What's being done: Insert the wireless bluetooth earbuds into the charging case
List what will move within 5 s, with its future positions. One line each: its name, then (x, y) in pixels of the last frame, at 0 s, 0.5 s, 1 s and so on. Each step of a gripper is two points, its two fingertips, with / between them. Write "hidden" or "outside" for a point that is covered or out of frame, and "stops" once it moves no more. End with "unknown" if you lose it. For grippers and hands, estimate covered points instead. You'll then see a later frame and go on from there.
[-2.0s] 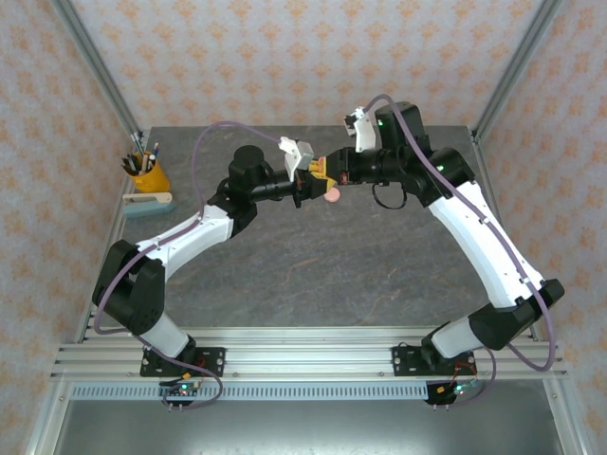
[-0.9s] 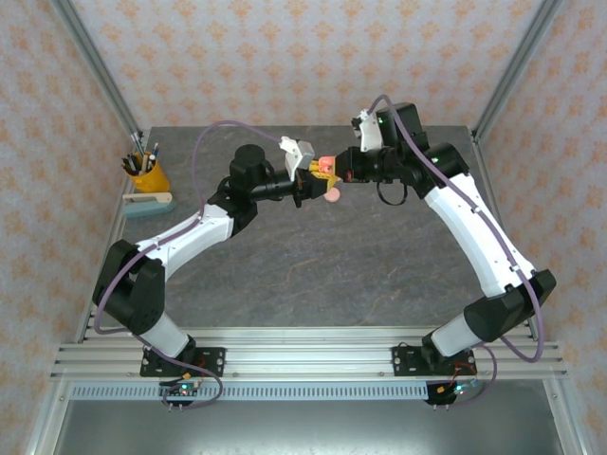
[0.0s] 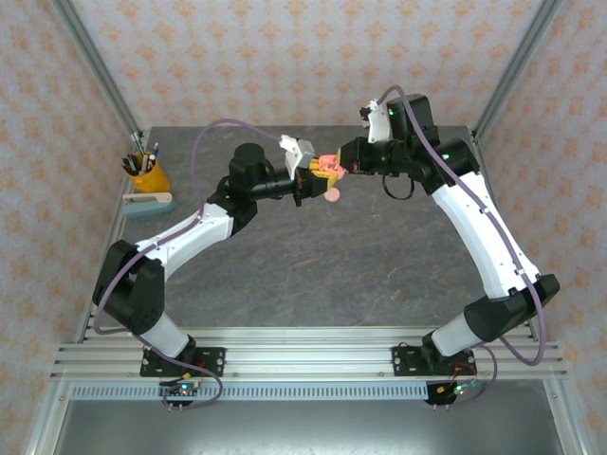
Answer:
pink charging case: (331, 166) (331, 165) (332, 166) (332, 167) (333, 168) (336, 172) (337, 174) (337, 175) (337, 177) (336, 174) (334, 169)
robot's right gripper: (339, 158)/(339, 158) (334, 163)/(334, 163) (346, 171)/(346, 171) (349, 170)/(349, 170) (341, 137)/(341, 137) (339, 164)/(339, 164) (351, 165)/(351, 165) (336, 150)/(336, 150) (338, 167)/(339, 167) (348, 161)/(354, 163) (342, 156)/(366, 176)

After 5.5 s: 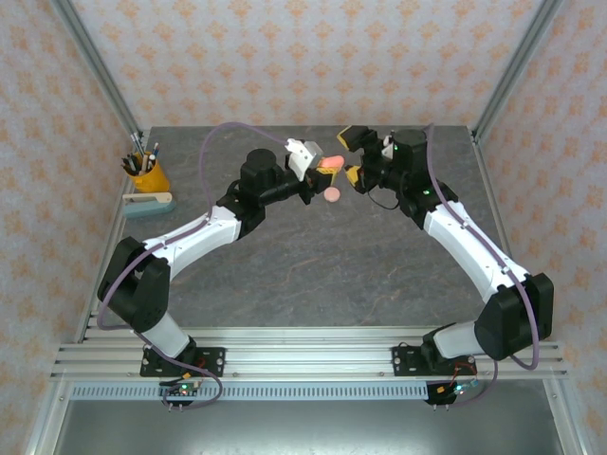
pink charging case: (332, 163) (333, 162) (332, 162) (337, 168) (344, 178) (359, 204) (356, 214) (354, 224) stops
robot's left gripper: (331, 164)/(336, 169) (332, 161)/(337, 166) (332, 161)/(337, 167) (331, 165)/(335, 170) (321, 170)/(342, 195) (287, 162)/(318, 179) (272, 164)/(305, 179) (235, 150)/(273, 160) (178, 192)/(215, 191) (182, 215)/(215, 214) (185, 211)/(218, 209)
robot's right gripper: (340, 137)/(346, 166) (333, 143)/(337, 170) (329, 151)/(331, 166) (329, 155)/(331, 168) (346, 164)/(348, 177) (364, 203)/(368, 216) (359, 214)/(368, 232) (373, 175)/(393, 203) (431, 196)/(461, 212) (424, 216)/(455, 229) (419, 208)/(450, 220)

